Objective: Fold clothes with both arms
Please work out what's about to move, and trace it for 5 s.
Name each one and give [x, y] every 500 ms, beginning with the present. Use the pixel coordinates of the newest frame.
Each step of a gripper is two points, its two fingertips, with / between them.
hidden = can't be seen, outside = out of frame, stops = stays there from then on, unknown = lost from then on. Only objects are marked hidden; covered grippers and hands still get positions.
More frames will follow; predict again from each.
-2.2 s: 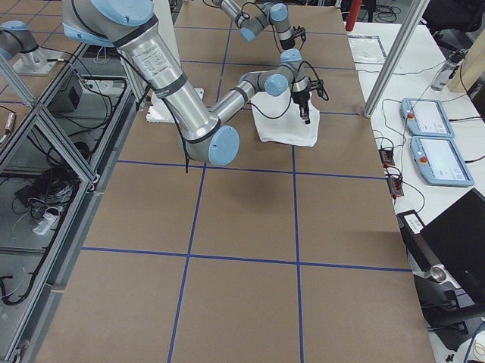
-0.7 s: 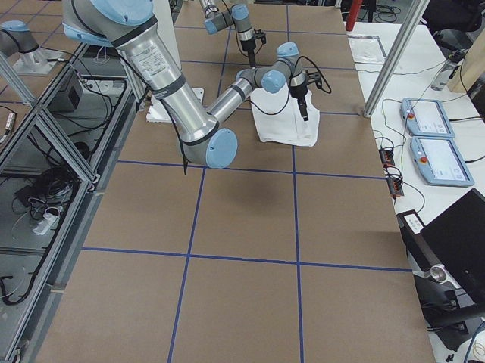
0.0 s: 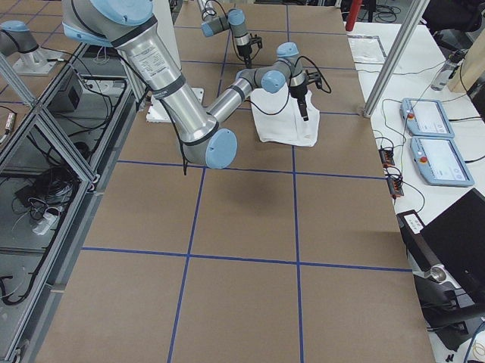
white shirt: [283, 107] [283, 107] [283, 107] [283, 104] [284, 96] [292, 90] [301, 84] [306, 81] stops
robot's left gripper: [251, 74]/[252, 78] [249, 76]/[249, 79] [249, 77]/[249, 78] [255, 72]/[255, 72] [285, 54]/[285, 55] [323, 55]/[323, 55] [332, 49]/[332, 50] [326, 42]/[324, 51] stops
robot's right gripper: [304, 109]/[306, 121] [304, 109]/[306, 121] [304, 109]/[306, 121] [304, 109]/[306, 121] [303, 109]/[305, 121] [303, 107]/[305, 119] [301, 103]/[302, 115] [297, 88]/[294, 100] [290, 87]/[287, 98] [287, 91]/[285, 99] [285, 95]/[283, 102]

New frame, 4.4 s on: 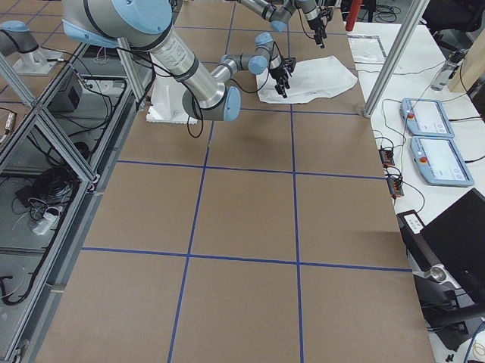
white shirt: [306, 81] [306, 81] [306, 81] [306, 81] [306, 81] [306, 81] [303, 84] [291, 96] [281, 101] [276, 103] [275, 104]
robot's right gripper: [288, 89]/[286, 98] [285, 94]/[283, 101] [284, 96]/[282, 102] [283, 98]/[281, 104] [282, 99]/[281, 104] [282, 101]/[281, 102] [282, 102]/[282, 102] [266, 113]/[265, 114] [244, 109]/[244, 109] [245, 106]/[244, 110] [270, 91]/[267, 100]

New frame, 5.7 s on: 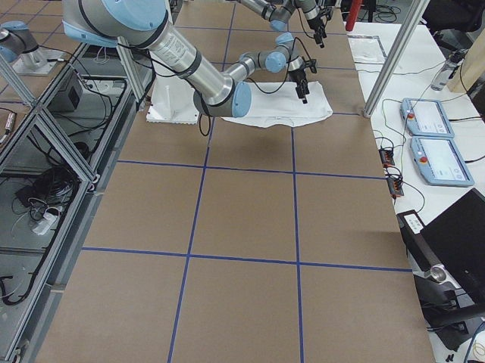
robot's right gripper: [309, 96]/[307, 105] [317, 105]/[316, 113] [318, 103]/[317, 111] [312, 104]/[310, 112] [311, 109]/[309, 116] [310, 113]/[310, 119] [316, 122]/[318, 125] [316, 130]/[320, 134] [301, 104]/[303, 111] [279, 99]/[280, 106] [269, 105]/[270, 110]

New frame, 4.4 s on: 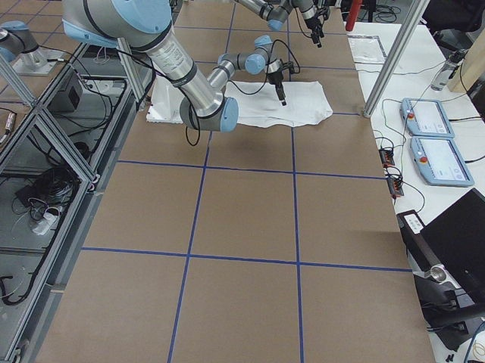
robot's left gripper: [322, 39]/[320, 48] [322, 39]/[320, 48] [322, 39]/[320, 48] [322, 39]/[319, 48] [322, 40]/[319, 49] [322, 40]/[319, 49] [321, 40]/[319, 49] [320, 40]/[317, 48] [301, 37]/[298, 43] [266, 47]/[265, 49] [246, 65]/[248, 69]
robot's right gripper: [284, 98]/[285, 106] [271, 103]/[272, 108] [267, 107]/[268, 112] [265, 110]/[266, 112] [261, 112]/[261, 112] [260, 114]/[260, 114] [260, 124]/[261, 125] [259, 110]/[262, 117] [254, 95]/[256, 108] [247, 93]/[245, 108] [245, 94]/[242, 110]

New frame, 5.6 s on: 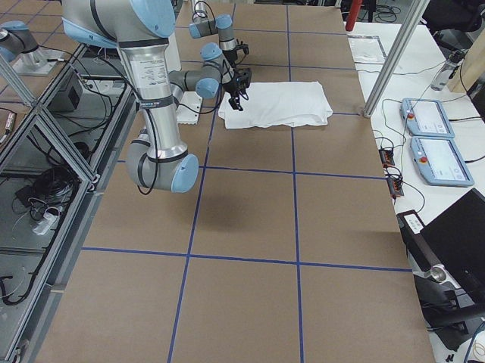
robot's right gripper: [245, 95]/[242, 110] [244, 95]/[241, 110] [242, 96]/[240, 111] [238, 99]/[234, 113] [231, 106]/[223, 118] [230, 110]/[221, 120] [228, 109]/[219, 118] [226, 109]/[218, 118] [226, 110]/[219, 117] [227, 111]/[222, 116] [227, 111]/[227, 111]

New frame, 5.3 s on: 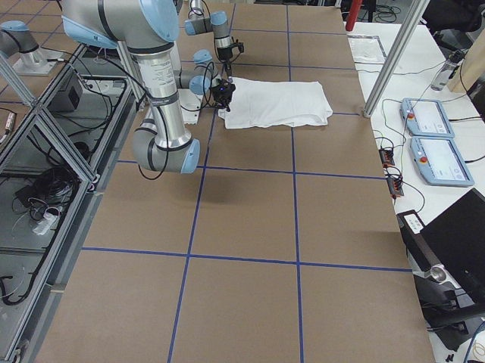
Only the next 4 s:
robot's left gripper: [231, 84]/[231, 84] [232, 83]/[232, 84] [232, 83]/[232, 84] [232, 83]/[232, 84] [232, 83]/[232, 83] [231, 81]/[231, 82] [223, 62]/[223, 62] [231, 56]/[231, 56] [263, 56]/[264, 56]
robot's right gripper: [229, 111]/[229, 111] [231, 110]/[226, 115] [232, 111]/[225, 118] [231, 112]/[225, 118] [229, 115]/[228, 116] [230, 111]/[230, 112] [223, 93]/[222, 94] [229, 85]/[229, 85] [256, 76]/[255, 77]

